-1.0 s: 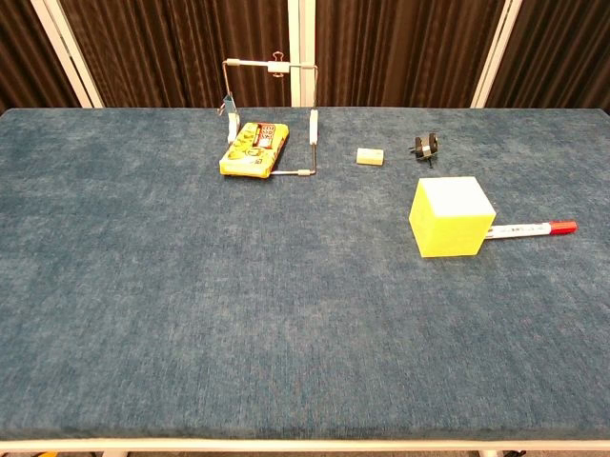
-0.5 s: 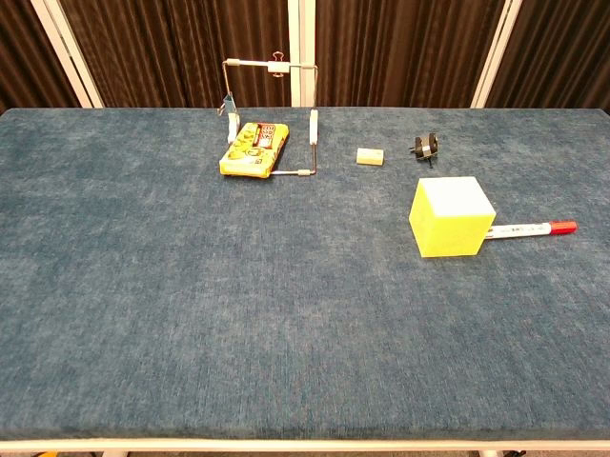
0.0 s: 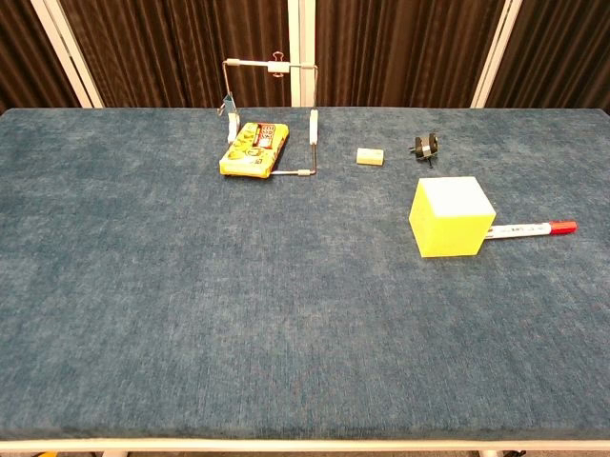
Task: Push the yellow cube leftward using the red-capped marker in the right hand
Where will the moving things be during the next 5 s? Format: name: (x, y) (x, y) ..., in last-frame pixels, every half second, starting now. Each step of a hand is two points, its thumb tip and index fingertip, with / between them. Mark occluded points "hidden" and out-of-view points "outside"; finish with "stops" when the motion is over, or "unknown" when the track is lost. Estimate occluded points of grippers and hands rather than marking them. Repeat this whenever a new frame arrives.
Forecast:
yellow cube: (451, 216) (451, 216) (451, 216) (451, 216) (450, 216) (450, 216) (393, 219) (313, 223) (295, 228) (252, 228) (221, 228)
red-capped white marker: (526, 230) (526, 230) (526, 230) (526, 230) (533, 223) (544, 214) (478, 212) (401, 211) (399, 217) (343, 224) (342, 215)
right robot hand: outside (572, 232)/(537, 189) (539, 241)/(518, 212) (530, 241)/(519, 221) (534, 232)/(527, 216) (549, 223)/(540, 207) (484, 223)/(472, 206) (410, 221)/(400, 204) (409, 226)/(397, 209) (353, 234)/(340, 217) (353, 225)/(340, 208)

